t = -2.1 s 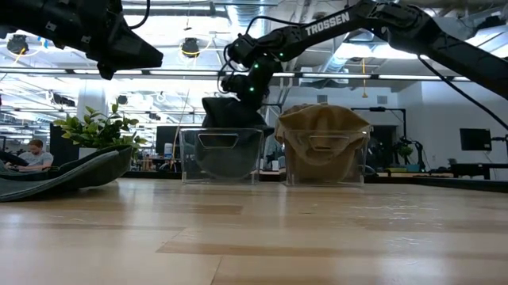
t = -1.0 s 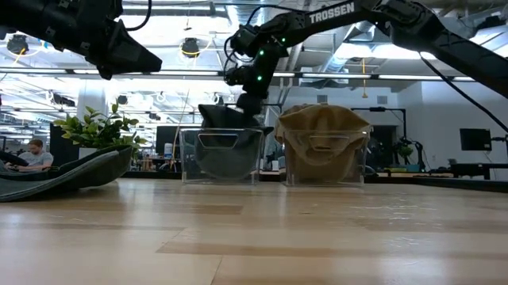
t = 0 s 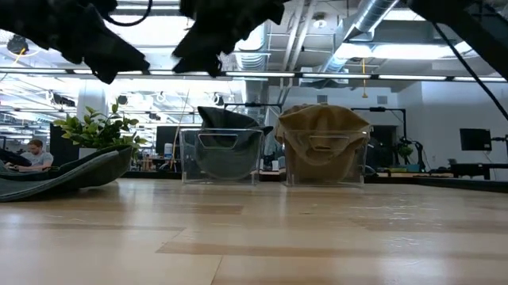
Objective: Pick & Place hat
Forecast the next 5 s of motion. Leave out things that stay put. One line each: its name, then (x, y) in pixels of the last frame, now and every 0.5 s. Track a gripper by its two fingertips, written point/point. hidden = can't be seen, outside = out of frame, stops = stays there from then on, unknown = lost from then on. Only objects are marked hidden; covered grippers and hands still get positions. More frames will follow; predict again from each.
dark green baseball cap: (52, 173) (52, 173) (52, 173) (52, 173) (52, 173) (52, 173) (59, 170) (76, 163) (105, 156) (130, 137) (145, 136)
robot's left gripper: (149, 67)/(144, 61) (103, 42)/(90, 33) (62, 40)/(39, 29) (17, 31)/outside outside outside outside outside outside (95, 84)/(83, 78) (105, 96)/(95, 91)
robot's right gripper: (178, 55)/(177, 69) (161, 93)/(176, 102) (122, 64)/(141, 82) (137, 102)/(154, 114) (110, 120)/(127, 134) (113, 126)/(129, 138) (85, 158)/(102, 169) (91, 155)/(92, 156) (179, 140)/(180, 140) (212, 84)/(212, 84) (233, 92)/(233, 93)

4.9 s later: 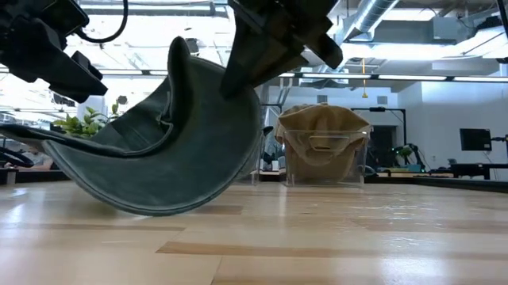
dark green baseball cap: (144, 136) (149, 133) (146, 129) (133, 124) (119, 118) (111, 116) (109, 117) (142, 94) (188, 68) (208, 71) (215, 87)
robot's left gripper: (104, 92)/(94, 86) (100, 110)/(88, 104) (98, 114)/(73, 106) (101, 118)/(77, 107) (108, 116)/(88, 107) (102, 99)/(101, 99) (83, 88)/(83, 88) (138, 57)/(137, 57) (187, 22)/(187, 22) (217, 39)/(217, 39) (211, 70)/(211, 70)
robot's right gripper: (230, 93)/(230, 94) (233, 86)/(233, 86) (234, 81)/(234, 82) (217, 73)/(217, 73) (206, 66)/(207, 67) (197, 73)/(202, 75) (217, 81)/(229, 84) (281, 48)/(291, 46) (330, 98)/(341, 93) (236, 120)/(244, 116) (240, 73)/(250, 71)

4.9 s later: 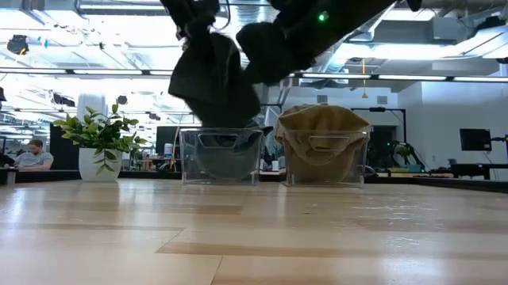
dark green baseball cap: (215, 85) (214, 98) (213, 111) (217, 121) (220, 131) (222, 137) (222, 140) stops
robot's left gripper: (213, 60)/(213, 60) (216, 80)/(216, 80) (213, 92)/(213, 92) (219, 108)/(219, 108) (226, 110)/(226, 111) (225, 114)/(227, 117) (222, 110)/(224, 114) (219, 77)/(222, 81) (200, 29)/(200, 24) (143, 48)/(140, 41) (138, 91)/(137, 84)
robot's right gripper: (241, 82)/(250, 77) (232, 4)/(223, 23) (263, 21)/(253, 36) (320, 25)/(309, 35) (325, 63)/(318, 71) (325, 63)/(318, 70) (327, 66)/(320, 74) (327, 66)/(320, 74) (327, 51)/(319, 60) (364, 39)/(354, 48) (389, 77)/(383, 85)

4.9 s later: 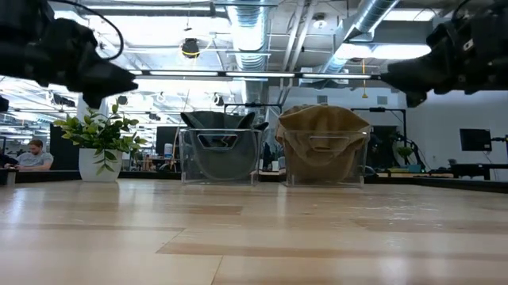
robot's left gripper: (137, 86)/(134, 79) (140, 95)/(139, 89) (141, 109)/(140, 103) (140, 101)/(137, 95) (133, 69)/(126, 60) (130, 65)/(122, 55) stops
robot's right gripper: (387, 69)/(379, 77) (399, 76)/(392, 84) (407, 80)/(397, 88) (406, 96)/(397, 103) stops

